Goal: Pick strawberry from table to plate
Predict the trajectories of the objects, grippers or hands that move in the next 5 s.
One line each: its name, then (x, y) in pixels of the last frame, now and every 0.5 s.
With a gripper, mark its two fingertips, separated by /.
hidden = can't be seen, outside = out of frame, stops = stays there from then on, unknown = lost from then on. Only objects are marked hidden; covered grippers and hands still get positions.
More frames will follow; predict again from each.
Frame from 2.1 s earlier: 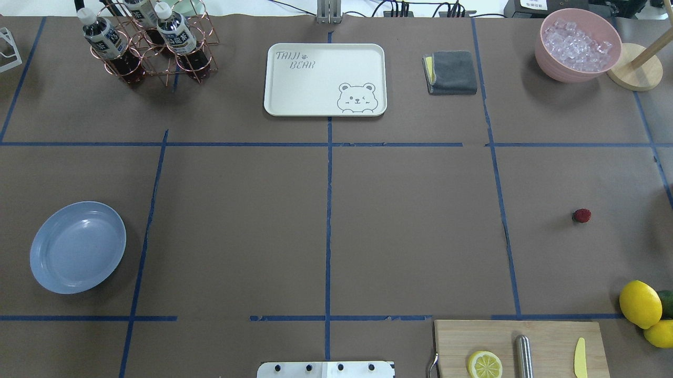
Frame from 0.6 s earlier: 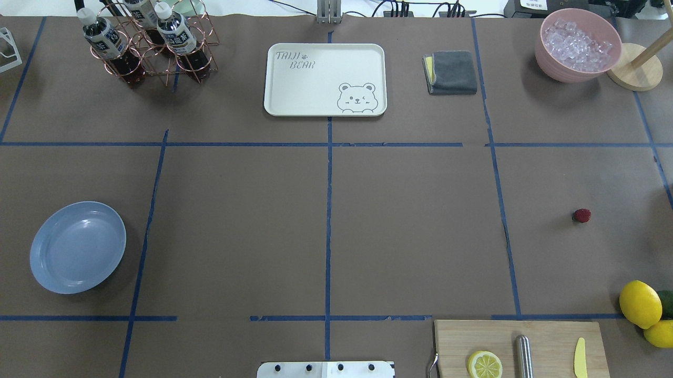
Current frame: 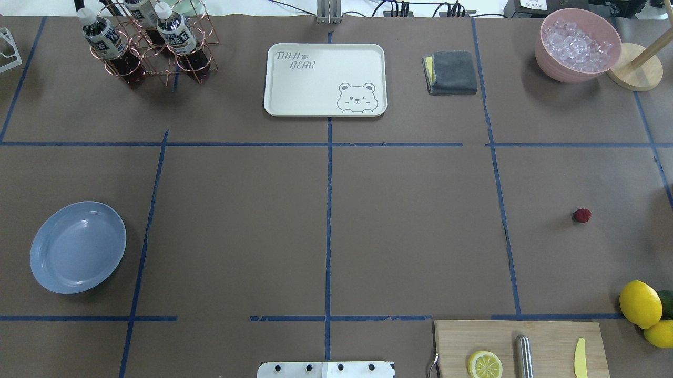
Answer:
blue plate: (78, 247) (78, 247) (78, 247) (78, 247) (80, 250) (107, 238) (210, 193) (290, 199) (319, 215) (333, 223) (331, 223)
robot's left gripper: outside outside/(21, 184) (12, 204)/(36, 218) (37, 229)/(52, 234) (48, 237)/(52, 238) (73, 222)/(74, 223) (164, 179)/(166, 179) (280, 208)/(281, 208) (294, 220)/(296, 219) (292, 219)/(293, 219) (260, 202)/(288, 202)

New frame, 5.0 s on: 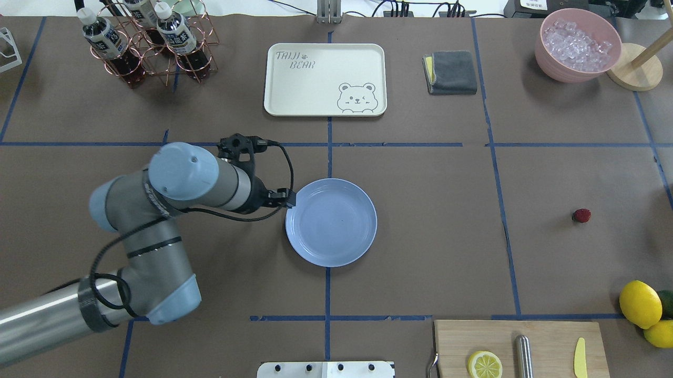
red strawberry: (582, 215) (582, 215) (582, 215) (582, 215) (582, 215) (582, 215) (582, 215) (582, 215) (579, 215) (510, 208) (424, 198)
robot's left gripper: (262, 204)/(290, 203) (129, 115)/(168, 132) outside outside outside outside outside outside outside stops
robot's right gripper: outside outside outside outside (626, 170)/(665, 160) (574, 191)/(610, 182) (565, 206)/(600, 197) (562, 213)/(592, 203) (570, 212)/(582, 209) (539, 195)/(550, 192) (430, 183)/(443, 182)

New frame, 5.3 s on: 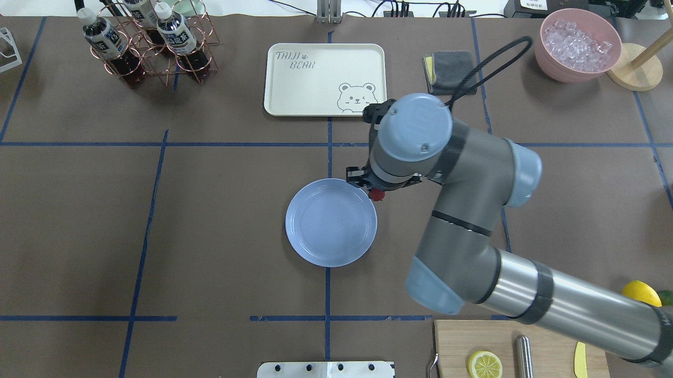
red strawberry: (376, 193) (348, 212) (334, 220) stops
robot's right gripper: (370, 187)/(384, 187) (331, 207)/(344, 208) (326, 216)/(339, 217) (322, 213)/(334, 214) (308, 211)/(342, 213) (340, 170)/(384, 170) (477, 109)/(520, 99) (641, 121)/outside outside outside outside

